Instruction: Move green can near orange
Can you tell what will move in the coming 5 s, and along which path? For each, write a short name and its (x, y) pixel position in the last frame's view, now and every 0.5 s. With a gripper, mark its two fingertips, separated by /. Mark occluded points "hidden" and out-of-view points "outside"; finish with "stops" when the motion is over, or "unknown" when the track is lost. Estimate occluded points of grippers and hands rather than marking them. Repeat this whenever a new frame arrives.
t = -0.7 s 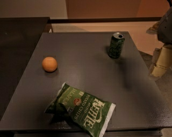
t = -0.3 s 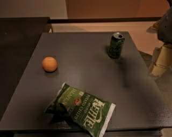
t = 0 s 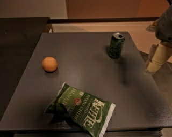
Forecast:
green soda can: (116, 45) (116, 45) (116, 45) (116, 45) (116, 45) (116, 45) (116, 45) (110, 45) (104, 46) (90, 48) (79, 50)
robot gripper: (147, 74)/(147, 29) (137, 65)/(144, 27) (129, 58)/(139, 27) (121, 54)/(134, 28) (117, 51)/(128, 30) (115, 50)/(123, 34) (112, 48)/(117, 37) (106, 47)/(111, 37) (100, 47)/(105, 37) (87, 50)/(91, 39) (76, 52)/(79, 40)

